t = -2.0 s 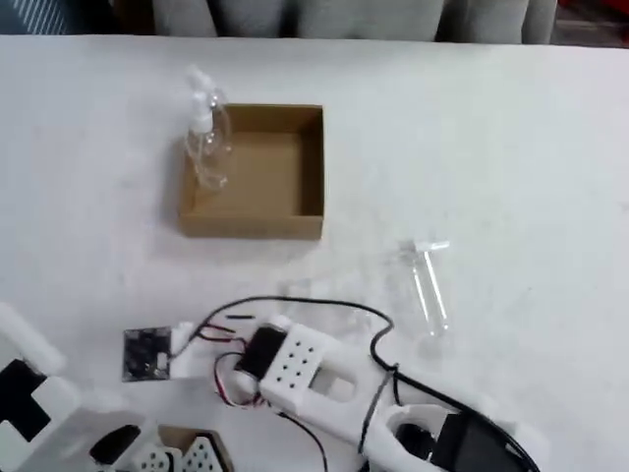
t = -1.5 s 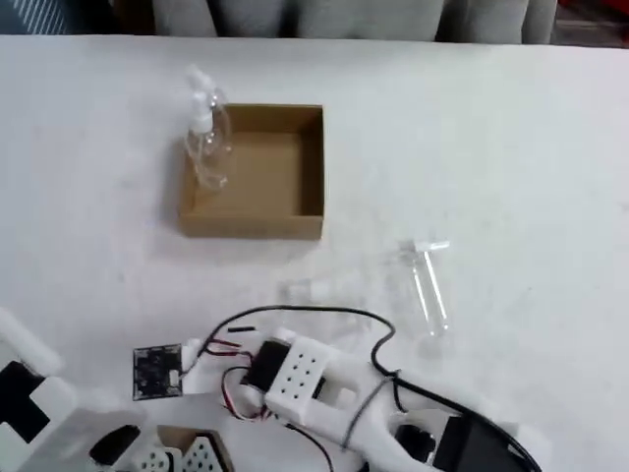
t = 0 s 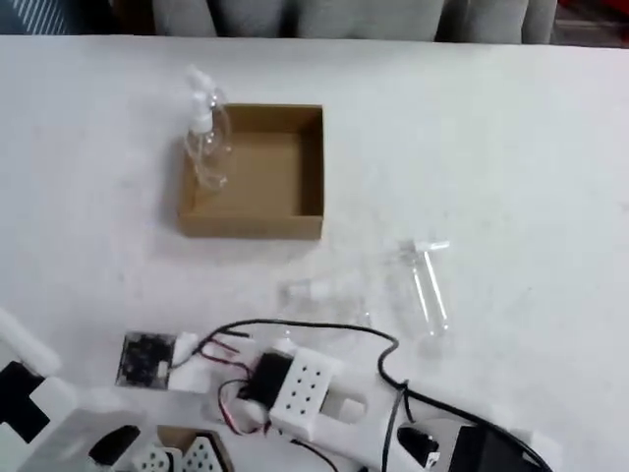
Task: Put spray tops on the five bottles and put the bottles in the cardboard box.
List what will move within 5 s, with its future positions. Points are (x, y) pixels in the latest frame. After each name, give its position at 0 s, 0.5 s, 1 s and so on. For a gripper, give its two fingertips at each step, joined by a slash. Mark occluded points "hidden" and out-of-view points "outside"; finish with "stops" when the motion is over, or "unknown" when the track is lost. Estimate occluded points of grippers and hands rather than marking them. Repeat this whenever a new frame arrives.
clear plastic bottle: hidden hidden hidden hidden hidden hidden hidden (87, 185) (220, 216) (244, 246) (254, 257)
white spray top: hidden hidden hidden hidden hidden hidden hidden hidden (479, 184) (446, 144) (304, 159)
left gripper: outside outside outside outside outside outside outside (43, 127)/(101, 135) (201, 185)/(270, 203) (238, 209)/(294, 234) (248, 221)/(297, 246)
right gripper: (246, 385)/(246, 358) (245, 380)/(247, 357) (244, 370)/(246, 350) (243, 354)/(244, 336) (228, 360)/(227, 342) (222, 358)/(218, 340) (244, 297)/(252, 278) (347, 213)/(373, 200) (454, 158)/(485, 155) (413, 116)/(446, 106) (270, 146)/(315, 132)

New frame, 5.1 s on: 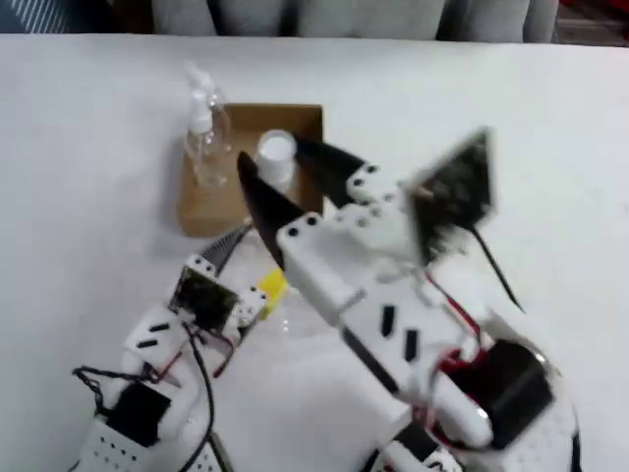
clear plastic bottle: (255, 259) (249, 255) (249, 255) (249, 255) (249, 255) (249, 255) (246, 253) (228, 238) (210, 213) (221, 205) (235, 216)
white spray top: (275, 162) (276, 162) (284, 158) (263, 179) (257, 218) (262, 218) (261, 212) (229, 196) (190, 168) (203, 152) (217, 171)
left gripper: (251, 223)/(298, 249) (243, 222)/(288, 247) (243, 222)/(289, 247) (243, 222)/(289, 247) (243, 223)/(289, 248) (243, 223)/(289, 247) (240, 219)/(287, 241) (212, 208)/(265, 219) (182, 191)/(241, 186) (195, 182)/(253, 176) (208, 192)/(269, 191)
right gripper: (242, 151)/(289, 137) (247, 153)/(288, 139) (257, 146)/(297, 135) (239, 171)/(272, 157) (233, 214)/(262, 198) (251, 225)/(297, 198) (294, 236)/(336, 213) (314, 278)/(326, 273) (267, 312)/(276, 305) (235, 300)/(243, 292) (239, 288)/(247, 278)

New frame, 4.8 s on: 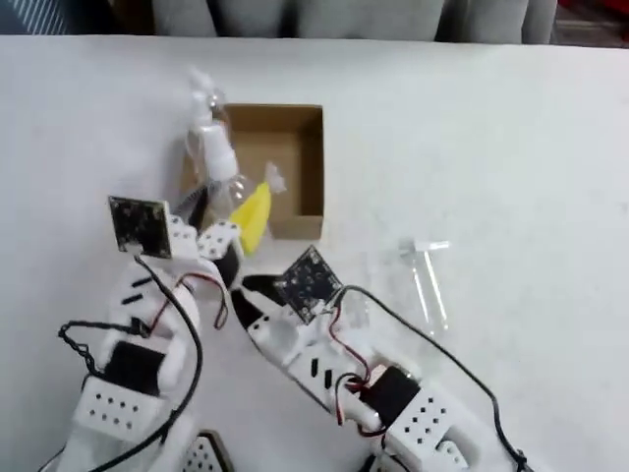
clear plastic bottle: (232, 207) (239, 228) (227, 211) (204, 189) (193, 179) (197, 180) (201, 185) (201, 186) (200, 188) stops
white spray top: (219, 153) (213, 197) (198, 188) (184, 157) (182, 140) (188, 141) (195, 146) (195, 148) (194, 153) stops
left gripper: (208, 184)/(267, 181) (206, 205)/(272, 206) (190, 193)/(255, 187) (172, 165)/(232, 158) (169, 148)/(223, 145) (175, 149)/(225, 147) (181, 153)/(227, 154) (182, 155)/(228, 156) (180, 159)/(227, 160) (181, 165)/(227, 166) (181, 166)/(227, 168)
right gripper: (234, 289)/(243, 280) (246, 286)/(254, 275) (264, 283)/(271, 276) (272, 283)/(279, 278) stops

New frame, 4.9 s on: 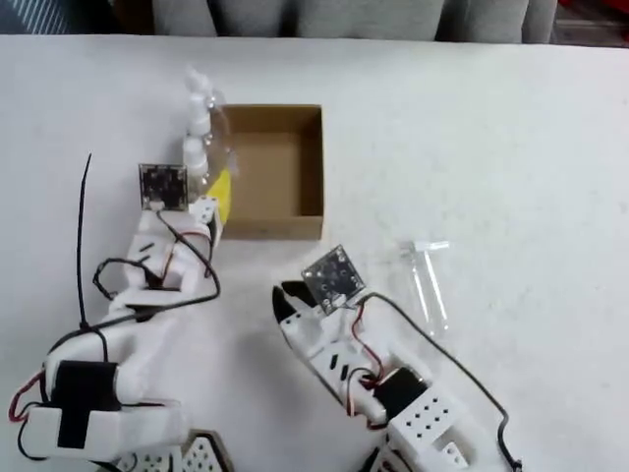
left gripper: (182, 166)/(227, 167) (179, 166)/(229, 169) (170, 167)/(231, 170) (170, 175)/(227, 176) (172, 184)/(225, 185) (175, 209)/(225, 214) (172, 240)/(206, 247) (173, 267)/(193, 273) (177, 277)/(196, 283) stops
right gripper: (274, 287)/(282, 282) (274, 287)/(282, 282) (274, 287)/(282, 282) (274, 287)/(282, 282) (274, 287)/(282, 282) (274, 287)/(282, 282) (280, 299)/(288, 293) (332, 289)/(340, 284) (378, 270)/(388, 267) (387, 261)/(399, 258) (401, 265)/(416, 264)

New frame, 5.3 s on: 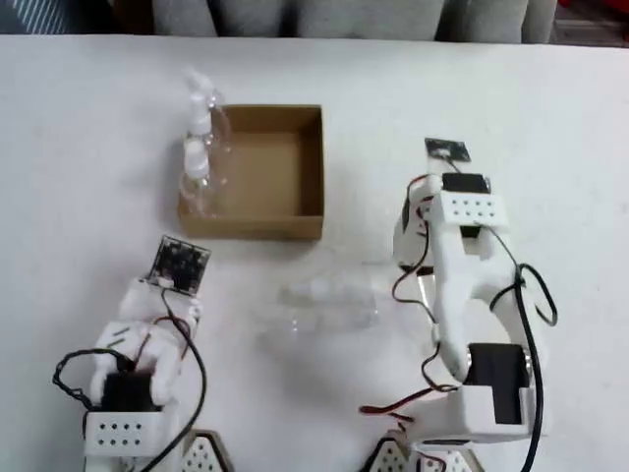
clear plastic bottle: (424, 293) (425, 294) (430, 298) (421, 299) (421, 297) (424, 297) (429, 297) (434, 297) (438, 298) stops
right gripper: (415, 271)/(432, 272) (414, 288)/(434, 288) (433, 273)/(452, 276) (424, 247)/(444, 252) (423, 253)/(443, 258) (426, 249)/(445, 254) (432, 238)/(451, 243) (437, 226)/(456, 231) (440, 224)/(458, 229) (438, 224)/(456, 229) (408, 236)/(425, 239)

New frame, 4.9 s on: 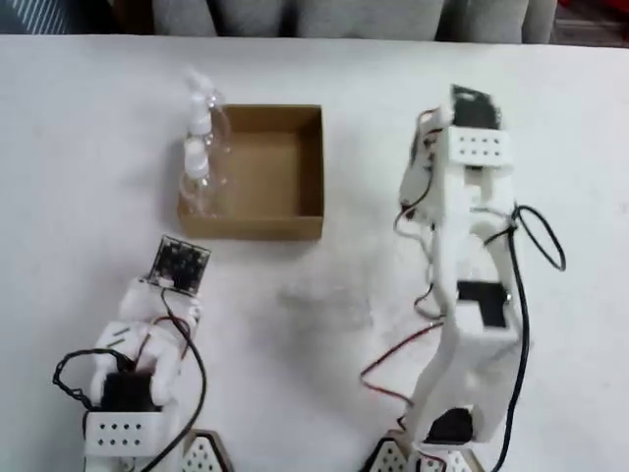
clear plastic bottle: (323, 316) (323, 316) hidden (336, 309) (340, 305) (345, 301) (343, 323) (343, 323) (343, 330) (344, 341) (345, 364)
white spray top: (313, 292) (313, 292) hidden (307, 281) (307, 280) (307, 278) (307, 278) (307, 278) (307, 279) (301, 275) (273, 249)
white spray top: (280, 349) (280, 349) (258, 352) (242, 359) stops
left gripper: (178, 277)/(197, 284) (145, 269)/(164, 272) (89, 265)/(108, 263) stops
right gripper: (430, 224)/(448, 229) (318, 285)/(332, 277) (267, 315)/(280, 305) (300, 291)/(314, 281) (320, 284)/(334, 273) (336, 281)/(351, 268) (318, 294)/(327, 271) (318, 296)/(323, 271) (313, 297)/(315, 275) (307, 286)/(310, 271) (285, 245)/(300, 236)

